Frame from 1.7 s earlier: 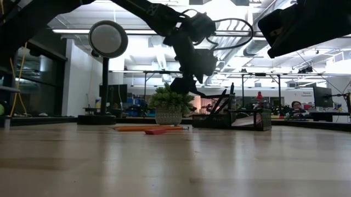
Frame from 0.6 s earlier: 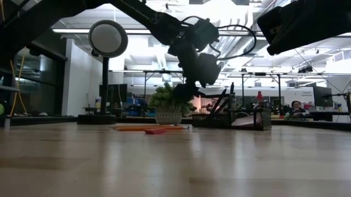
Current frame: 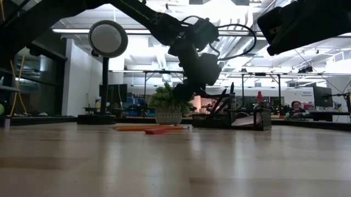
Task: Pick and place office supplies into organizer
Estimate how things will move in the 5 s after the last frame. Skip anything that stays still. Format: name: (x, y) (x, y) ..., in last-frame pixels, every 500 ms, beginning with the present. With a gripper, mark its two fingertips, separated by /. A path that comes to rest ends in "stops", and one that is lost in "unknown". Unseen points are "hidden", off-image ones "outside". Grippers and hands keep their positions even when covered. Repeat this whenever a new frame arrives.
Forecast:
robot's left gripper: (203, 90)/(201, 94) (201, 88)/(200, 89) (207, 82)/(207, 83) (213, 87)/(213, 87) (216, 90)/(211, 91) (218, 82)/(207, 85) (209, 63)/(199, 68) (168, 52)/(162, 57) (163, 33)/(159, 39) (131, 64)/(128, 72) (126, 84)/(123, 90)
robot's right gripper: (272, 52)/(272, 52) (272, 52)/(272, 52) (273, 52)/(273, 52) (274, 52)/(274, 52) (273, 52)/(273, 52) (273, 52)/(273, 52) (280, 57)/(280, 57) (275, 57)/(275, 57) (261, 54)/(261, 54) (249, 54)/(249, 54) (247, 52)/(247, 52)

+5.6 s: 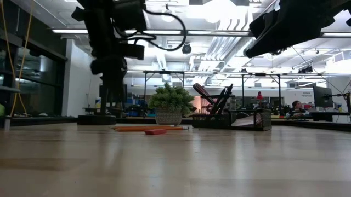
robot's left gripper: (123, 101)/(123, 102) (129, 100)/(129, 101) (114, 113)/(114, 114) (104, 112)/(104, 112) (102, 125)/(103, 126) (105, 129)/(106, 129) (105, 128)/(107, 129) (110, 126)/(112, 126) (111, 128)/(112, 128) (114, 132)/(114, 132) (121, 127)/(121, 127)
robot's right gripper: (248, 55)/(248, 55) (248, 55)/(248, 55) (248, 55)/(248, 55) (248, 54)/(248, 54) (245, 49)/(245, 49) (245, 49)/(245, 49) (243, 46)/(243, 46) stops

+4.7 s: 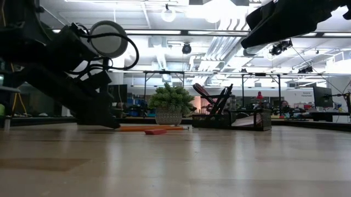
orange pencil: (143, 127) (149, 118) (157, 93) (164, 50) (165, 15) hidden hidden hidden hidden hidden (160, 1)
robot's left gripper: (115, 131)/(115, 131) (122, 125)/(122, 125) (132, 97)/(132, 97) (139, 52)/(139, 52) (140, 24)/(140, 24) (139, 11)/(139, 11) (137, 0)/(137, 0) outside (137, 1)/(137, 1) (137, 2)/(137, 2) (140, 17)/(140, 15)
robot's right gripper: (244, 45)/(244, 45) (245, 47)/(245, 47) (245, 47)/(245, 47) (243, 47)/(243, 47) (212, 53)/(212, 54) outside/(188, 1) outside outside outside outside outside

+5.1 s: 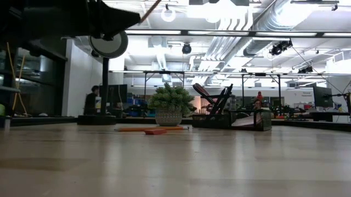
orange pencil: (160, 1) (182, 29) (208, 65) (219, 82) (216, 94) (210, 98) stops
robot's left gripper: (140, 20)/(140, 18) (138, 58)/(138, 59) (133, 72)/(134, 74) (133, 74)/(133, 76) (133, 74)/(133, 76) (131, 79)/(131, 81) (122, 97)/(120, 98) (101, 107)/(103, 107) (113, 128)/(117, 129) (118, 132)/(123, 134) (117, 131)/(122, 134)
robot's right gripper: outside outside (205, 45)/(206, 45) (216, 67)/(217, 67) (215, 70)/(218, 71) (202, 57)/(206, 58) (205, 58)/(204, 61) (201, 59)/(200, 61) (198, 53)/(196, 55) (198, 52)/(196, 55) (199, 49)/(197, 52)

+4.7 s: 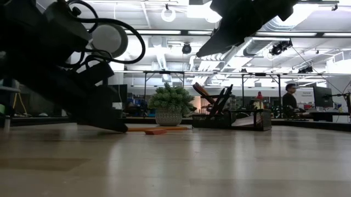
orange pencil: (156, 129) (156, 129) (156, 129) (155, 128) (152, 122) (148, 108) (147, 101) (147, 94) (146, 90) (144, 79) (139, 51)
robot's left gripper: (118, 132)/(123, 134) (116, 132)/(119, 135) (117, 134)/(118, 135) (118, 134)/(118, 134) (118, 118)/(118, 118) (119, 85)/(119, 85) (120, 75)/(120, 75) (129, 58)/(129, 58) (133, 50)/(133, 50) (133, 42)/(133, 42) outside
robot's right gripper: (198, 52)/(196, 55) (200, 48)/(197, 51) (199, 48)/(197, 51) (204, 49)/(201, 52) (214, 62)/(211, 63) (210, 61)/(208, 62) (186, 99)/(185, 97) (171, 89)/(171, 87) (161, 78)/(161, 77) (142, 83)/(146, 78) (121, 72)/(122, 72)

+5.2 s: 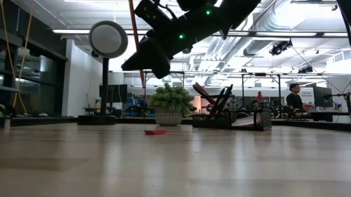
orange pencil: (137, 41) (137, 48) (150, 30) (172, 40) (195, 50) (205, 63) (210, 88) (211, 97) stops
robot's left gripper: outside outside outside (108, 0)/(108, 0) (105, 11)/(105, 11) (104, 15)/(104, 15) (104, 15)/(104, 15) (104, 16)/(104, 16) (112, 43)/(112, 43) (148, 71)/(148, 71) (155, 93)/(155, 93)
robot's right gripper: (120, 66)/(120, 65) (123, 72)/(123, 72) (138, 54)/(138, 54) (177, 45)/(177, 45) (192, 62)/(193, 62) (200, 80)/(200, 80) (200, 86)/(203, 86) (202, 69)/(205, 70) (219, 44)/(217, 49) (248, 43)/(241, 49) (263, 76)/(255, 77)

